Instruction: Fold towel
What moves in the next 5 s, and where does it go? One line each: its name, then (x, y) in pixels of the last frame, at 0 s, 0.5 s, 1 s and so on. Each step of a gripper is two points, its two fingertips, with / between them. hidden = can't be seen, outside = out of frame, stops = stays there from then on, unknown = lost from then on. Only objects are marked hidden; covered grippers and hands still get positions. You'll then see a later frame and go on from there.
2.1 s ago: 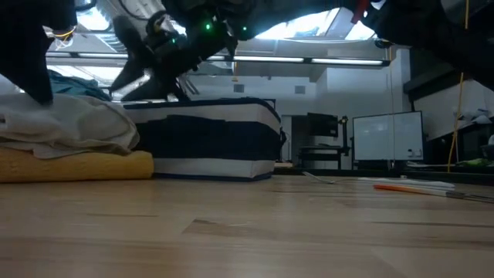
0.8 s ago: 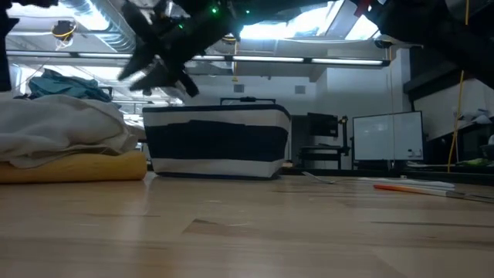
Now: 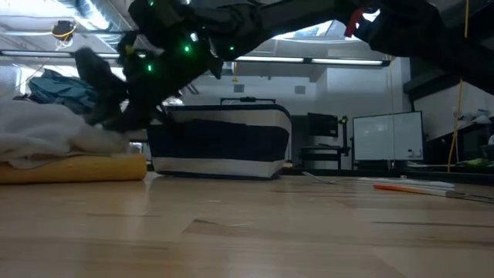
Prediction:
folded yellow towel: (62, 168) (60, 171) (56, 171) (61, 171) (62, 171) (64, 171) (66, 171) (68, 171) (68, 171) (77, 171) (86, 170)
folded off-white towel: (54, 133) (51, 132) (51, 130) (60, 130) (62, 130) (64, 130) (66, 131) (68, 134) (68, 133) (76, 128) (85, 127)
navy and white striped basket: (217, 142) (217, 142) (217, 142) (217, 142) (217, 142) (217, 142) (217, 142) (217, 142) (217, 142) (226, 141) (235, 140)
right gripper: (83, 122)/(100, 130) (93, 142)/(107, 146) (80, 137)/(101, 139) (66, 99)/(90, 108) (71, 64)/(89, 78) (61, 83)/(78, 97) (58, 95)/(75, 105) (57, 109)/(78, 114) (83, 107)/(98, 113) (132, 124)/(144, 129) (169, 136)/(179, 139)

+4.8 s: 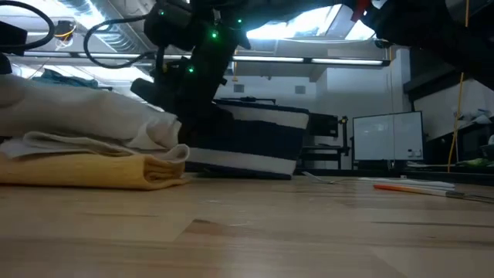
folded yellow towel: (86, 170) (86, 171) (89, 171) (96, 171) (129, 171) (147, 171) (137, 171) stops
folded off-white towel: (85, 124) (85, 132) (88, 133) (95, 134) (127, 135) (144, 137) (136, 136) (131, 134) (137, 132) stops
left gripper: outside outside outside (12, 114)/(25, 110) (27, 129)/(42, 123) (43, 121)/(56, 117) (68, 119)/(84, 116) (83, 129)/(103, 124) (69, 141)/(89, 135) stops
right gripper: (171, 142)/(182, 144) (166, 127)/(174, 131) (172, 125)/(180, 128) (182, 127)/(190, 129) (210, 132)/(218, 133) (221, 132)/(229, 133) (210, 132)/(218, 134) (204, 134)/(212, 136) (209, 137)/(218, 137) (196, 119)/(207, 124) (183, 102)/(196, 110)

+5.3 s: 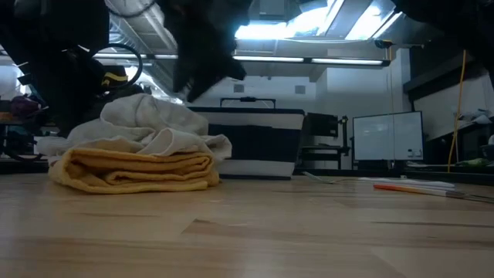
folded yellow towel: (134, 171) (130, 171) (126, 171) (124, 172) (120, 173) (119, 174) (118, 175) (117, 178) (114, 178) (110, 177) (104, 177)
folded off-white towel: (136, 130) (132, 132) (127, 133) (127, 130) (129, 127) (130, 127) (127, 131) (126, 141) (126, 132) (126, 124) (125, 124)
left gripper: (69, 141)/(89, 135) (66, 141)/(86, 135) (63, 141)/(82, 135) (62, 138)/(82, 132) (87, 122)/(113, 114) (120, 113)/(147, 102) (120, 124)/(147, 116) (93, 151)/(125, 141) (116, 118)/(138, 110) (140, 86)/(152, 80) (129, 91)/(139, 86)
right gripper: (175, 92)/(189, 102) (174, 113)/(189, 122) (173, 135)/(189, 142) (186, 133)/(199, 142) (187, 95)/(200, 99) (191, 105)/(204, 110) (211, 147)/(224, 150) (216, 148)/(228, 151) (210, 116)/(221, 120) (204, 83)/(214, 89) (198, 97)/(209, 103)

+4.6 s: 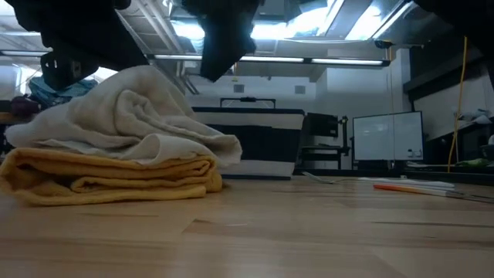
folded yellow towel: (110, 177) (102, 177) (94, 177) (84, 171) (77, 167) (82, 167) (87, 167) stops
folded off-white towel: (126, 123) (125, 124) (122, 126) (105, 133) (91, 138) (93, 137) stops
left gripper: (145, 80)/(154, 74) (125, 93)/(135, 89) (102, 108)/(113, 104) (69, 124)/(81, 120) (51, 131)/(64, 127) (96, 100)/(107, 96) (141, 70)/(149, 65) (144, 66)/(152, 61) (138, 69)/(146, 64) (131, 72)/(139, 66) (131, 72)/(139, 66)
right gripper: (202, 76)/(213, 83) (198, 103)/(208, 108) (199, 115)/(208, 119) (224, 69)/(232, 74) (245, 33)/(250, 37) outside outside outside outside outside outside

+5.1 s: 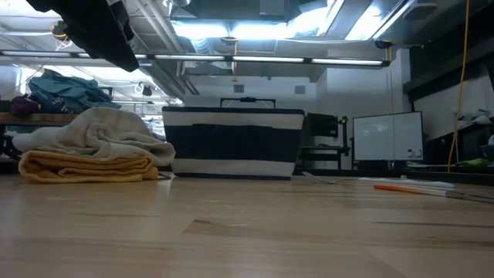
white towel with orange checks: hidden hidden hidden hidden (407, 111) (316, 127) (291, 127) (289, 125) (293, 117) (280, 113) (274, 111)
orange-handled utensil: (438, 194) (438, 194) (438, 194) (438, 194) (437, 194) hidden hidden hidden (425, 194) (409, 193) (401, 193)
left gripper: (131, 72)/(139, 66) (131, 72)/(139, 67) (128, 62)/(136, 57) outside outside (145, 12)/(153, 5) outside outside (134, 13)/(144, 6) (134, 27)/(143, 20) outside

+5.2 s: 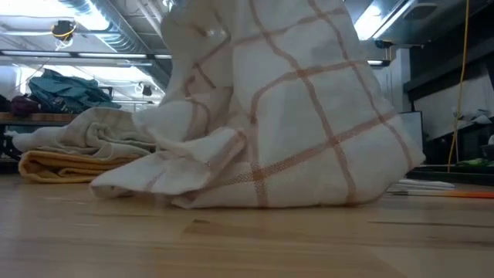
white towel with orange checks: (274, 110) (274, 94) (248, 89) (235, 87) (235, 89) (220, 91) (212, 94) (235, 99) (245, 107) (247, 114) (247, 116)

